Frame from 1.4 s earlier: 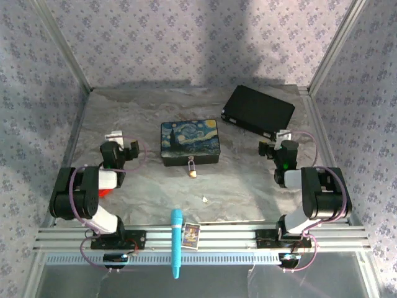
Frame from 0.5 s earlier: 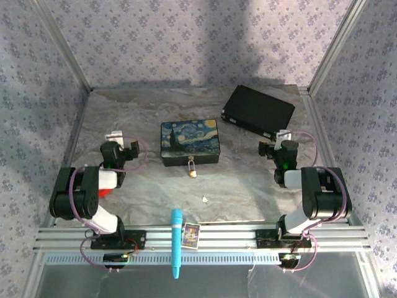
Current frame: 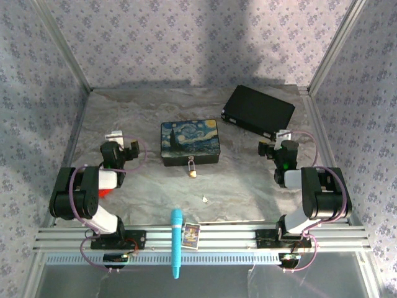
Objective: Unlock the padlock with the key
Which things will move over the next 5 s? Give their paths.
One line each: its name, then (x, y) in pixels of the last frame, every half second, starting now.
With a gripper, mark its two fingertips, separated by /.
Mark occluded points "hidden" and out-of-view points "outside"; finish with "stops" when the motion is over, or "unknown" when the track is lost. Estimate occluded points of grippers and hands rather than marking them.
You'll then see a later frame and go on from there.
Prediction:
small silver key: (205, 199) (205, 199) (205, 199) (205, 199) hidden hidden hidden hidden (197, 174) (197, 171) (198, 166)
robot's left gripper: (111, 145)/(132, 142) (103, 139)/(125, 134) (120, 153)/(135, 141) (157, 166)/(175, 160) (167, 175)/(186, 170) (166, 175)/(185, 169) (172, 176)/(187, 170) (186, 169)/(194, 166) (194, 168)/(195, 167) (195, 167)/(196, 167) (198, 158)/(198, 158)
robot's right gripper: (264, 142)/(285, 143) (268, 134)/(290, 135) (252, 139)/(271, 144) (212, 182)/(229, 176) (206, 199)/(214, 196) (204, 200)/(208, 199) (209, 195)/(209, 195) (201, 179)/(201, 179) (200, 174)/(200, 174) (199, 171)/(209, 172) (204, 158)/(207, 158)

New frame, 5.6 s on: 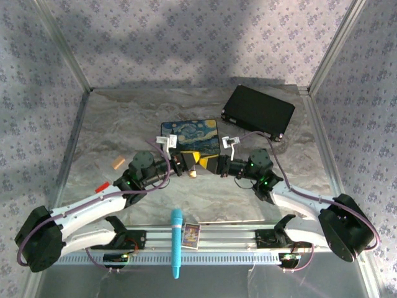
brass padlock: (192, 170) (192, 170) (192, 170) hidden hidden (200, 171) hidden hidden hidden hidden hidden
small silver key: (198, 160) (198, 160) (207, 161) (214, 167) (213, 170) (212, 174) (215, 176) (221, 174) (215, 176) (210, 176) (209, 174)
robot's left gripper: (199, 154)/(199, 154) (199, 155)/(199, 155) (178, 159)/(195, 156) (184, 170)/(198, 168) (192, 168)/(195, 167) (195, 170)/(200, 170) (195, 173)/(203, 171) (202, 170)/(208, 168) (203, 167)/(204, 167) stops
robot's right gripper: (200, 161)/(201, 160) (201, 161)/(201, 161) (211, 164)/(211, 164) (215, 169)/(216, 169) (217, 173)/(217, 173) (215, 175)/(215, 175) (217, 176)/(217, 176) (224, 175)/(224, 175) (217, 178)/(217, 178) (213, 176)/(213, 176) (212, 174)/(212, 174)

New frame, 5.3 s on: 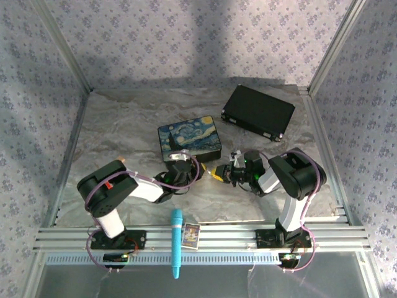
Starry Night tin box: (190, 143) (190, 141) (190, 141) (189, 141) (188, 141) (187, 141) (187, 140) (186, 139) (185, 138) stops
robot's right gripper: (212, 173)/(212, 173) (210, 171)/(210, 171) (211, 170)/(211, 170) (208, 172)/(208, 172) (206, 173)/(206, 173) (205, 174)/(205, 174) (205, 173)/(205, 173) (207, 172)/(207, 172) (206, 170)/(206, 170) stops

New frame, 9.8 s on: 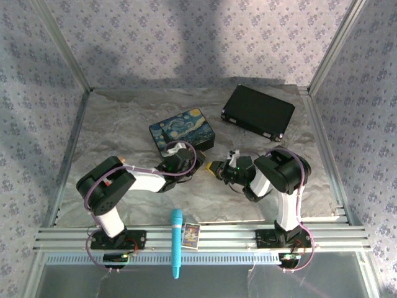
small silver key: (207, 167) (203, 164) (199, 161) (196, 161) (192, 161) (189, 162) (204, 150) hidden (212, 153) (202, 155) (200, 155)
robot's left gripper: (200, 160)/(203, 157) (194, 168)/(200, 161) (191, 167)/(194, 160) (188, 163)/(189, 158) (188, 162)/(189, 158) (186, 160)/(186, 159) (187, 144)/(188, 144) (196, 147)/(197, 147) (203, 150)/(203, 150) stops
robot's right gripper: (207, 166)/(207, 166) (210, 164)/(210, 164) (203, 154)/(203, 154) (201, 155)/(201, 155) (192, 156)/(192, 156) (191, 157)/(191, 157) (203, 147)/(214, 152) (221, 153)/(242, 149) (213, 152)/(216, 149) (203, 157)/(204, 154) (202, 154)/(202, 153)

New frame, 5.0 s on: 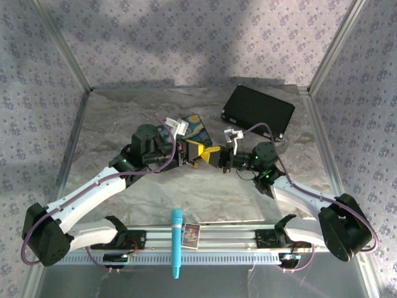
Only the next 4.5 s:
small silver key: (200, 155) (206, 156) (212, 157) (218, 158) (223, 159) (224, 159) (221, 161) (211, 168) (201, 174) (197, 175)
robot's left gripper: (203, 148)/(204, 148) (194, 141)/(205, 144) (178, 166)/(192, 159) (184, 173)/(196, 165) (186, 168)/(197, 161) (184, 170)/(191, 165) (182, 171)/(187, 168) (181, 174)/(185, 172) (184, 174)/(188, 171) (188, 172)/(189, 171)
robot's right gripper: (202, 154)/(202, 153) (203, 154)/(203, 154) (215, 158)/(215, 158) (220, 162)/(220, 162) (225, 164)/(225, 164) (226, 164)/(226, 164) (224, 164)/(224, 164) (214, 169)/(214, 169) (203, 179)/(203, 179) (200, 179)/(200, 179)

